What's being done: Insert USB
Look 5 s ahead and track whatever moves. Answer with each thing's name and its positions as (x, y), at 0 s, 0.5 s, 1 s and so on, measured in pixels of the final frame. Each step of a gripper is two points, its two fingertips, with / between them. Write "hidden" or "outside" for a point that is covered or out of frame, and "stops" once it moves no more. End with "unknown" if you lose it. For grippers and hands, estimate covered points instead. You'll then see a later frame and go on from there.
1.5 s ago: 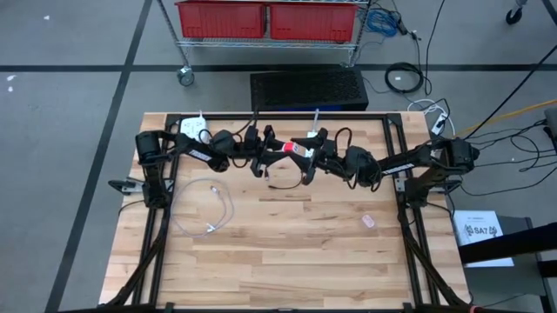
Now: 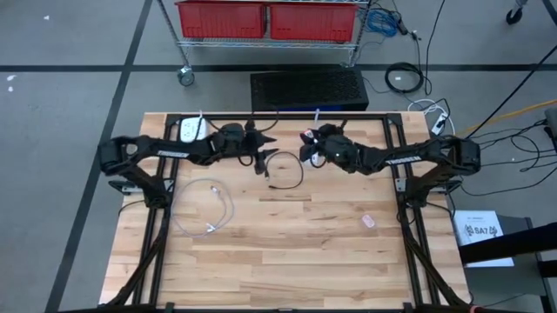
narrow white power strip: (313, 148) (313, 148) (313, 148) (317, 147) hidden hidden (325, 145) stops
robot's left gripper: (276, 140)/(278, 149) (269, 153)/(269, 154) (267, 156)/(267, 156) (268, 157)/(268, 158) (258, 163)/(259, 163) stops
robot's right gripper: (301, 133)/(306, 131) (310, 141)/(315, 140) (312, 144)/(317, 144) (309, 143)/(315, 143) (313, 145)/(319, 145) (322, 146)/(328, 144) (323, 143)/(329, 142) (323, 142)/(329, 141) (324, 144)/(330, 143) (325, 147)/(331, 146) (324, 150)/(330, 148)

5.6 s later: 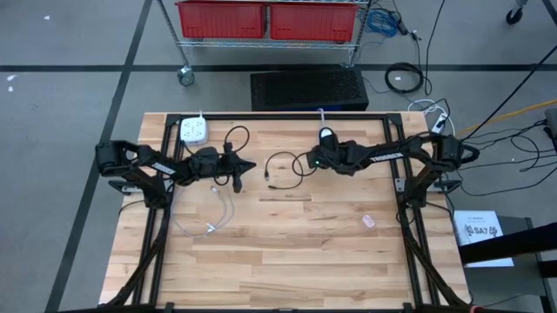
robot's left gripper: (257, 164)/(257, 165) (257, 164)/(257, 165) (257, 164)/(257, 165) (256, 164)/(257, 165) (256, 163)/(256, 164) (257, 161)/(257, 161) (248, 162)/(248, 163) (247, 158)/(247, 158) (247, 157)/(247, 158) (251, 177)/(251, 177) (261, 194)/(261, 195)
robot's right gripper: (319, 149)/(331, 146) (315, 139)/(329, 133) (324, 145)/(325, 144) (326, 148)/(326, 148) (324, 149)/(324, 149) (326, 144)/(326, 144) (301, 163)/(301, 163) (279, 170)/(280, 168) (276, 182)/(280, 177) (266, 187)/(267, 180) (280, 185)/(279, 177)

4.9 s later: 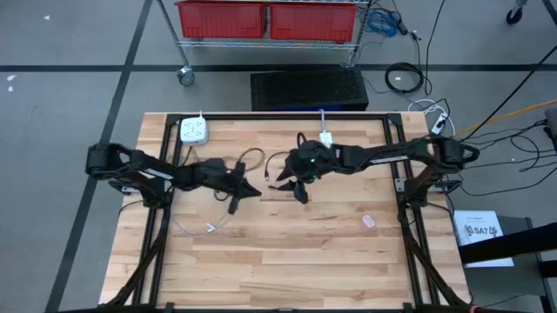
white USB cable: (205, 208) (205, 208) (205, 208) (205, 208) (205, 208) (206, 208) (219, 208) (254, 204) (263, 202) (266, 200) (268, 198)
robot's left gripper: (261, 194)/(261, 194) (235, 196)/(235, 196) (221, 197)/(219, 202) (218, 193)/(216, 199) (221, 189)/(219, 196) (223, 192)/(221, 197) (231, 196)/(231, 196) (256, 179)/(256, 179) (275, 154)/(275, 154) (286, 142)/(286, 142) (288, 160)/(288, 160)
robot's right gripper: (277, 188)/(277, 180) (291, 184)/(291, 176) (293, 187)/(293, 179) (293, 187)/(293, 179) (293, 187)/(293, 179) (293, 189)/(293, 181) (295, 190)/(295, 182) (307, 182)/(306, 173) (331, 161)/(336, 155) (335, 151)/(335, 151) (316, 154)/(316, 150)

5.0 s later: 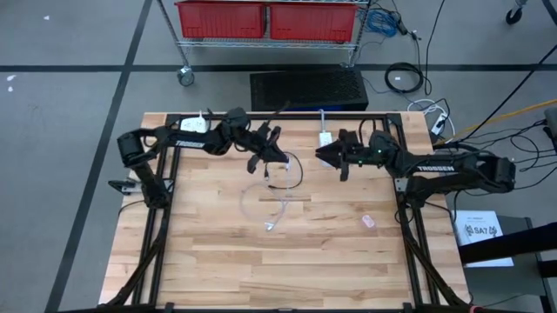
robot's left gripper: (288, 160)/(288, 160) (287, 166)/(287, 166) (286, 167)/(286, 167) (290, 161)/(288, 163) (296, 148)/(294, 154) (301, 147)/(299, 155) (301, 147)/(301, 150) (302, 145)/(302, 145) (300, 153)/(300, 153) (295, 167)/(295, 167) (295, 168)/(295, 168)
robot's right gripper: (316, 154)/(316, 150) (298, 161)/(296, 154) (285, 164)/(284, 160) (288, 158)/(288, 158) (296, 150)/(296, 150) (296, 147)/(296, 147) (296, 145)/(296, 145) (297, 146)/(297, 145) (312, 161)/(312, 154) (299, 169)/(297, 163) (296, 171)/(294, 166)

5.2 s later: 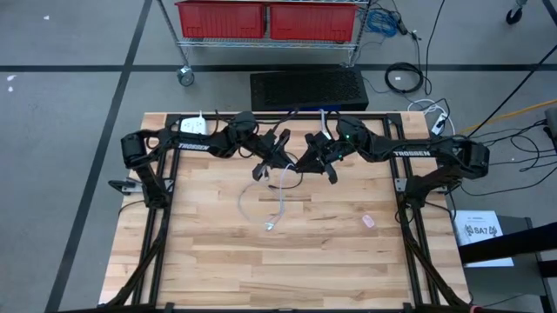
white USB cable: (265, 198) (265, 198) (265, 199) (265, 198) (267, 197) (273, 197) (280, 196) stops
robot's left gripper: (295, 168)/(295, 168) (295, 169)/(295, 169) (295, 170)/(295, 171) (294, 172)/(294, 172) (295, 164)/(294, 165) (299, 156)/(294, 164) (298, 147)/(294, 155) (298, 132)/(297, 140) (297, 129)/(298, 137) (292, 129)/(295, 136) (287, 129)/(292, 136)
robot's right gripper: (295, 170)/(294, 167) (296, 171)/(294, 167) (295, 175)/(292, 171) (292, 174)/(291, 172) (292, 169)/(291, 167) (295, 162)/(295, 162) (302, 156)/(302, 156) (322, 140)/(322, 140) (333, 143)/(333, 143) (329, 140)/(329, 140) (326, 146)/(326, 146)

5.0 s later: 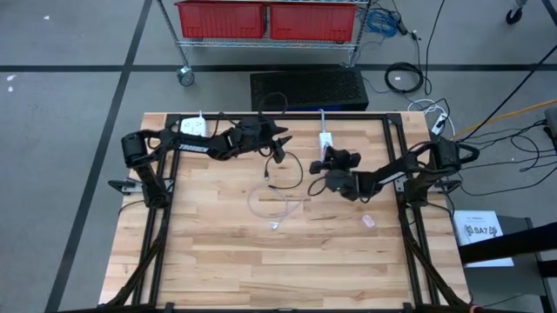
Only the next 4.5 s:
robot's left gripper: (287, 129)/(292, 136) (286, 132)/(290, 140) (291, 141)/(295, 149) (295, 137)/(298, 144) (304, 156)/(304, 165) (299, 165)/(295, 173) (303, 165)/(299, 173) (303, 166)/(303, 167) (303, 149)/(303, 150) (302, 134)/(302, 134)
robot's right gripper: (326, 146)/(326, 146) (321, 143)/(321, 143) (323, 142)/(323, 142) (318, 146)/(318, 146) (303, 167)/(303, 167) (301, 174)/(301, 174) (299, 172)/(299, 172) (301, 172)/(301, 171) (321, 158)/(325, 152) (318, 158)/(323, 151)

